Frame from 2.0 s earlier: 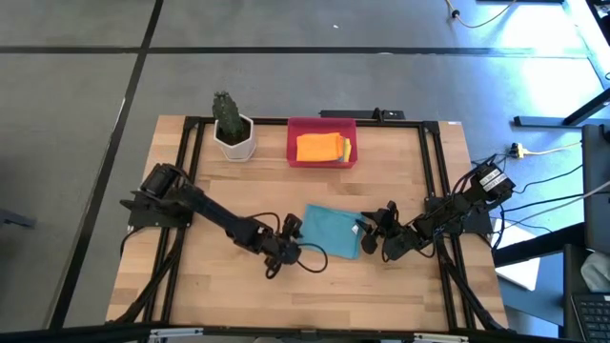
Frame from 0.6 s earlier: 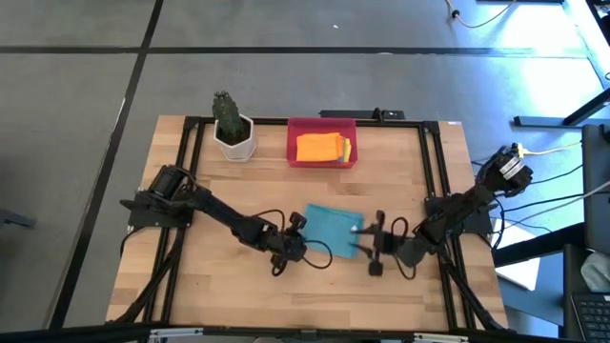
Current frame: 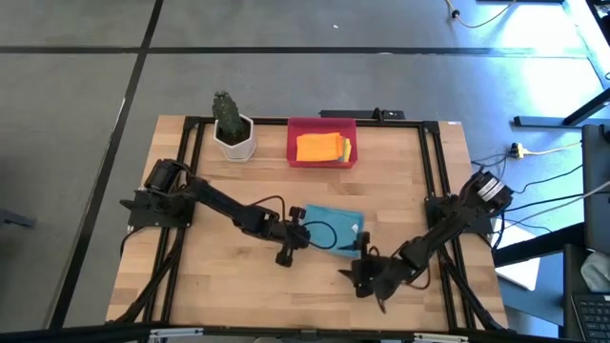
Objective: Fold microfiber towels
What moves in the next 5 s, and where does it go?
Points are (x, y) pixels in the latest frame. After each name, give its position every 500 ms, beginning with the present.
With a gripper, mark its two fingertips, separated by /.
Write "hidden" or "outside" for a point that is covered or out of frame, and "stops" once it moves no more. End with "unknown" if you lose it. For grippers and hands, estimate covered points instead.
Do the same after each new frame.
blue microfiber towel: (331, 231) (330, 234) (329, 234) (328, 232) (329, 220) (328, 206) (327, 185) (324, 138) (324, 124) (322, 135) (320, 143)
robot's left gripper: (307, 240)/(307, 240) (309, 241)/(309, 241) (307, 240)/(307, 240) (304, 239)/(304, 239) (304, 211)/(304, 211) (302, 188)/(302, 188) (301, 176)/(301, 176) (297, 127)/(297, 127) (298, 109)/(298, 109) (299, 137)/(299, 137) (301, 151)/(301, 155)
robot's right gripper: (339, 271)/(338, 249) (344, 263)/(345, 247) (351, 258)/(352, 247) (352, 251)/(352, 250) (359, 215)/(359, 215) (356, 195)/(356, 195) (356, 184)/(356, 183) (350, 132)/(350, 132) (352, 112)/(352, 112) (348, 139)/(348, 139) (342, 161)/(343, 154)

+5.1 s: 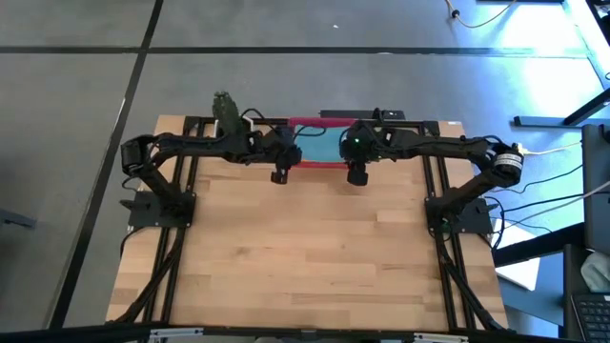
robot's left gripper: (299, 153)/(298, 158) (288, 142)/(289, 149) (245, 162)/(245, 167) (239, 187)/(239, 187) (236, 194)/(236, 194) (237, 204)/(237, 204) stops
robot's right gripper: (344, 163)/(345, 154) (357, 161)/(359, 149) (383, 170)/(383, 165) (395, 184)/(395, 183) (387, 188)/(387, 188) (381, 194)/(381, 194) (381, 190)/(381, 188) stops

